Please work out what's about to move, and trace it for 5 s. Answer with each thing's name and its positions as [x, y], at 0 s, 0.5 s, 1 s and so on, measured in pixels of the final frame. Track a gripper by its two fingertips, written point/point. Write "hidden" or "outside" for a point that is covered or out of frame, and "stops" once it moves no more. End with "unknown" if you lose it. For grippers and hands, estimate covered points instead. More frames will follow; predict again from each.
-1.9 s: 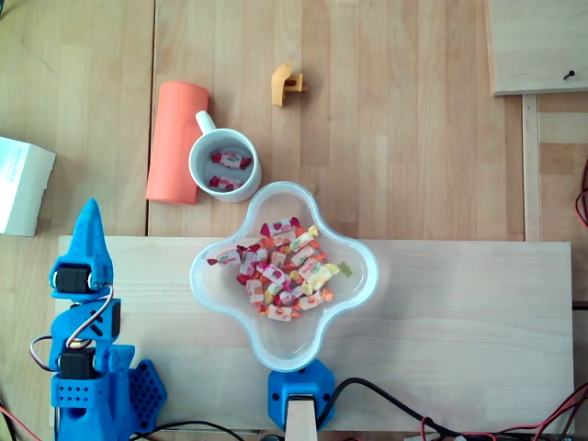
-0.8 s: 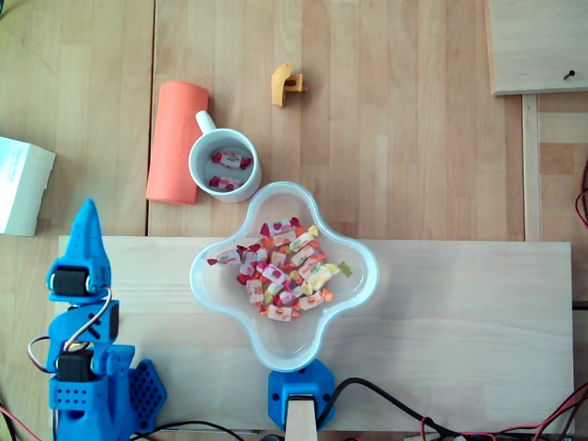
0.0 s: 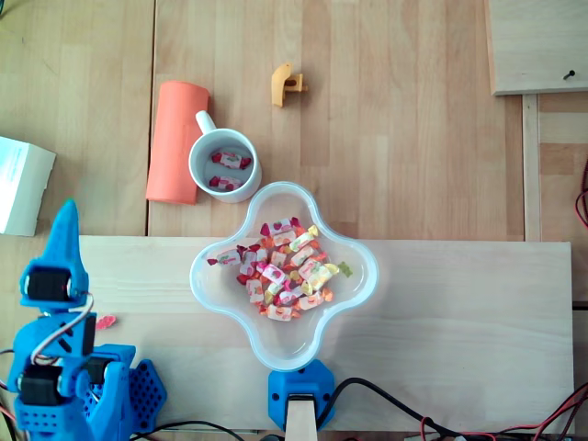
gripper: [72, 196]/[72, 196] [183, 213]/[183, 213] [224, 262]/[225, 262] [246, 247]/[247, 247] [260, 228]/[261, 228] [265, 233]/[265, 233] [262, 241]/[262, 241] [260, 245]/[265, 231] [270, 282]/[275, 270] [263, 287]/[268, 275] [269, 286]/[278, 265]

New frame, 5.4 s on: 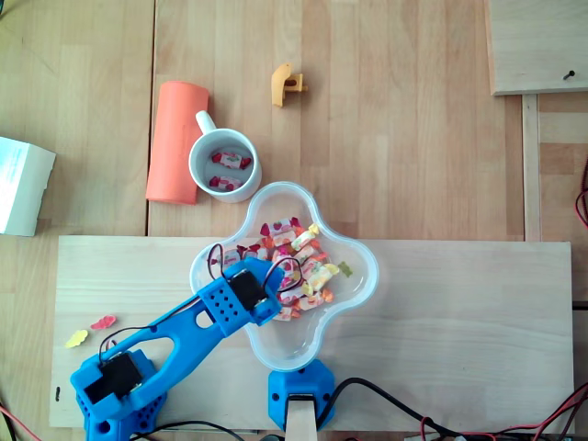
gripper: [258, 294]/[267, 273] [267, 306]/[281, 287] [259, 306]/[280, 299] [256, 271]/[278, 266] [275, 257]/[296, 252] [272, 260]/[293, 255] [273, 261]/[293, 256] [273, 263]/[293, 259] [278, 270]/[299, 267] stops

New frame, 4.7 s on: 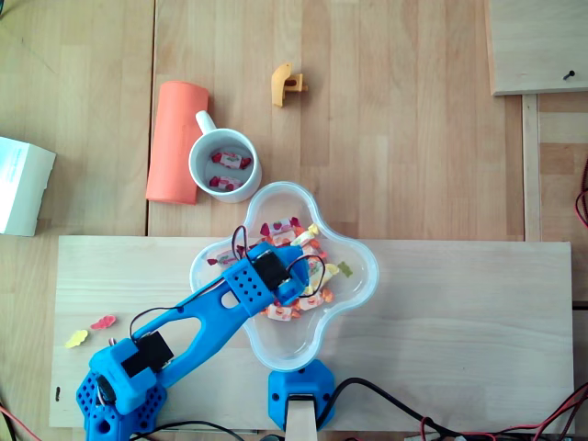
pink wrapped candy: hidden hidden hidden hidden hidden hidden hidden [201, 171] [201, 165] [207, 151] [211, 155]
gripper: [277, 271]/[298, 268] [277, 271]/[297, 268] [279, 274]/[290, 272] [279, 273]/[290, 271] [281, 271]/[292, 269] [288, 265]/[300, 263] [267, 231]/[278, 227] [209, 186]/[218, 179] [207, 176]/[215, 169] [214, 165]/[222, 158] [215, 166]/[223, 160]

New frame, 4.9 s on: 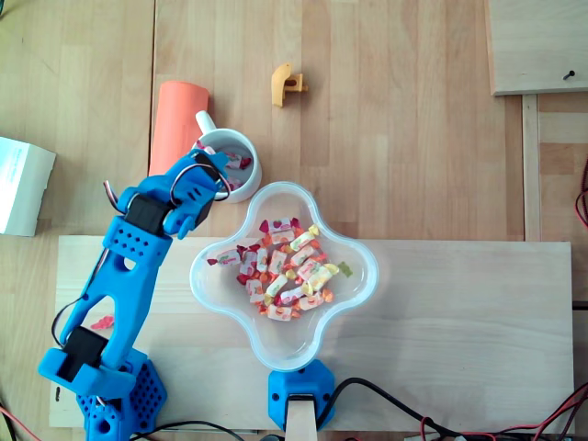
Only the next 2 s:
pink wrapped candy: [210, 153] [218, 161] [226, 168] stops
gripper: [215, 166]/[223, 159] [215, 166]/[224, 159] [215, 166]/[230, 155] [214, 166]/[215, 166] [184, 155]/[184, 154]

